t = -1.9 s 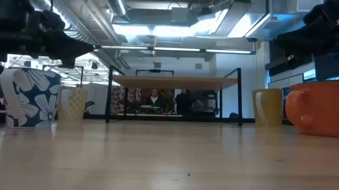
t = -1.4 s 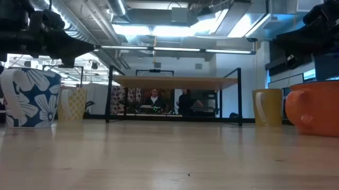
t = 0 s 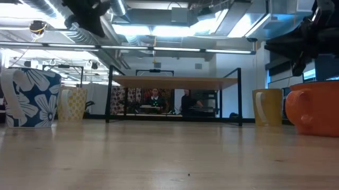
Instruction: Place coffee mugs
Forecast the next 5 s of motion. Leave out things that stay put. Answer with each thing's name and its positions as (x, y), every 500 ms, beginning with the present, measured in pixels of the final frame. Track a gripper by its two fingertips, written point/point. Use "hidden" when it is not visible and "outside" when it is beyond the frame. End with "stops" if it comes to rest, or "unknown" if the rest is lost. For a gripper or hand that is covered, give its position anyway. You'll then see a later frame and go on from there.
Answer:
yellow and white patterned mug: (71, 104) (71, 104) (71, 104) (71, 104) (72, 104) (72, 104) (83, 72) (105, 39) (131, 43) (137, 58) (137, 47)
robot's left gripper: (103, 38)/(104, 38) (83, 65)/(83, 64) (75, 75)/(80, 75) (71, 84)/(74, 85) (68, 92)/(71, 94) (69, 93)/(69, 93) (71, 63)/(71, 63) (101, 36)/(101, 35) (127, 37)/(128, 37) (129, 57)/(130, 57) (129, 46)/(130, 45)

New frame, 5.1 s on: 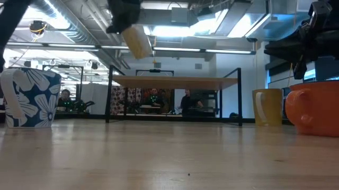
yellow and white patterned mug: (137, 42) (118, 51) (126, 61) (125, 63) (126, 64) (127, 64) (128, 65) stops
wooden shelf with black frame: (174, 94) (174, 94) (169, 94) (166, 94) stops
robot's left gripper: (128, 40)/(129, 39) (111, 48)/(112, 47) (118, 58)/(118, 58) (118, 58)/(118, 58) (119, 61)/(120, 61) (121, 62)/(122, 61) (125, 61)/(127, 61) (131, 53)/(132, 53) (137, 22)/(138, 19) (123, 19)/(122, 15) (75, 34)/(73, 27)
robot's right gripper: (264, 49)/(264, 52) (264, 50)/(264, 52) (264, 50)/(264, 53) (264, 50)/(264, 53) (264, 50)/(264, 53) (264, 50)/(264, 53) (264, 50)/(264, 53) (264, 49)/(264, 52) (263, 35)/(263, 38) (255, 36)/(255, 39) (252, 40)/(253, 43)

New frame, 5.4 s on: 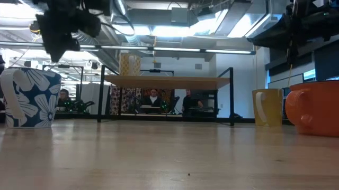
blue mug with white flowers: (31, 98) (31, 98) (40, 90) (81, 59) (100, 45) (119, 31) (130, 23) (129, 24) (131, 25) (146, 35) (155, 52)
robot's left gripper: (52, 60)/(47, 53) (48, 82)/(41, 78) (49, 89)/(48, 88) (94, 48)/(94, 48) (119, 26)/(119, 26) (122, 27)/(122, 27) (122, 27)/(123, 26) (122, 28)/(122, 27) (117, 22)/(118, 18) (98, 1)/outside outside
robot's right gripper: (253, 41)/(253, 43) (253, 41)/(253, 43) (252, 41)/(253, 43) (238, 19)/(239, 22) outside outside (135, 5)/(143, 7) (136, 10)/(138, 10) (137, 9)/(139, 9) (158, 18)/(160, 18) (154, 43)/(156, 43)

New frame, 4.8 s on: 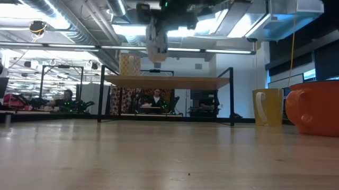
blue mug with white flowers: (157, 43) (153, 60) (152, 65) stops
robot's left gripper: outside outside outside outside outside outside outside outside outside outside (3, 60)/(0, 59)
robot's right gripper: (157, 32)/(160, 33) (153, 52)/(155, 52) (152, 60)/(154, 60) (147, 61)/(153, 62) (145, 39)/(157, 40) outside outside outside outside outside outside

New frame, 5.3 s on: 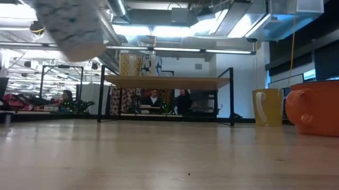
white mug with blue lattice pattern: (72, 24) (87, 23) (97, 26) (96, 31) (108, 23) (155, 23) (167, 40) (176, 52) (175, 64) (173, 66) (172, 66)
robot's left gripper: (67, 33)/(67, 32) (86, 31)/(87, 31) (89, 39)/(89, 38) (88, 42)/(89, 41) (80, 16)/(81, 9) outside outside (66, 4)/outside (69, 5)/outside stops
robot's right gripper: outside outside (105, 1)/(121, 10) (109, 14)/(112, 15) outside/(121, 0) (159, 7)/(161, 7) (166, 29)/(169, 30) (176, 46)/(178, 47) (178, 58)/(180, 59) (175, 61)/(176, 61) (173, 62)/(177, 63)

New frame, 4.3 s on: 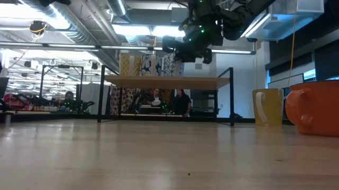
robot's right gripper: (175, 60)/(177, 61) (174, 61)/(176, 62) (173, 62)/(177, 63) (173, 50)/(183, 53) (197, 18)/(206, 23) (242, 48)/(251, 50) (253, 72)/(262, 73) (251, 93)/(260, 92) (253, 98)/(260, 97) (258, 101)/(259, 101) (253, 82)/(253, 82)

